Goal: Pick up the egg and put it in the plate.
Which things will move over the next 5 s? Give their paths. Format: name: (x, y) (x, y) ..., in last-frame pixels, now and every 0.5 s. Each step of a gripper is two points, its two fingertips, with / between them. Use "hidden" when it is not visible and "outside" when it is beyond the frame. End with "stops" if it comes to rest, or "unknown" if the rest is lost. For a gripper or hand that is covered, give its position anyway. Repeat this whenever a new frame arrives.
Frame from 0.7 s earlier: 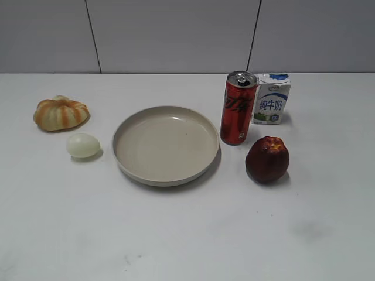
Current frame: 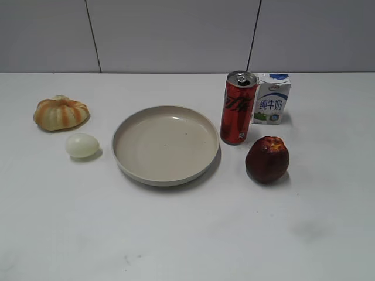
white egg: (83, 145) (83, 145) (83, 144) (84, 141) (85, 138) (121, 130) (172, 125) (172, 144) (173, 141) stops
robot's left gripper: outside outside (49, 109)/(51, 133) (82, 125)/(78, 148) (90, 145)/(86, 163) (121, 106)/(118, 125) (175, 119)/(174, 143) (167, 94)/(171, 123) outside/(27, 96) outside outside

